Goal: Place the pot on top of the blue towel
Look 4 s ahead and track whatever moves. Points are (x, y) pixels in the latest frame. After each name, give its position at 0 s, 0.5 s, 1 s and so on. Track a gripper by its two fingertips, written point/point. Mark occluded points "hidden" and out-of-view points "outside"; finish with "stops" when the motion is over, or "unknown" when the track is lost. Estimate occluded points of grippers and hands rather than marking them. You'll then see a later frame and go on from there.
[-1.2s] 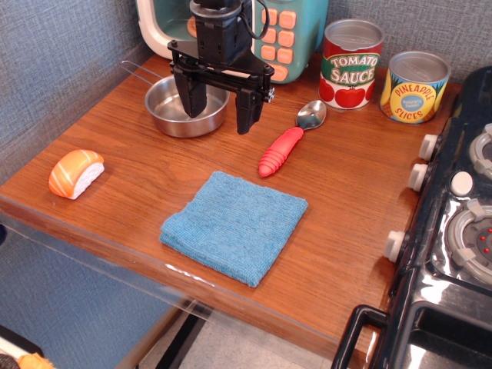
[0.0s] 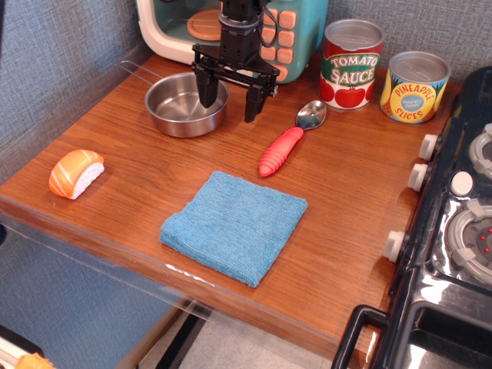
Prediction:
small steel pot with wire handle: (185, 104) (185, 103) (184, 101) (201, 124) (218, 146) (222, 175) (215, 203) (221, 209) (225, 212)
black robot gripper: (208, 107)/(249, 121) (215, 116)/(232, 125) (216, 118)/(227, 125) (238, 142)/(250, 149) (261, 166)/(273, 172) (263, 196)/(276, 204) (255, 226)/(268, 234) (241, 205)/(283, 221) (232, 192)/(292, 213)

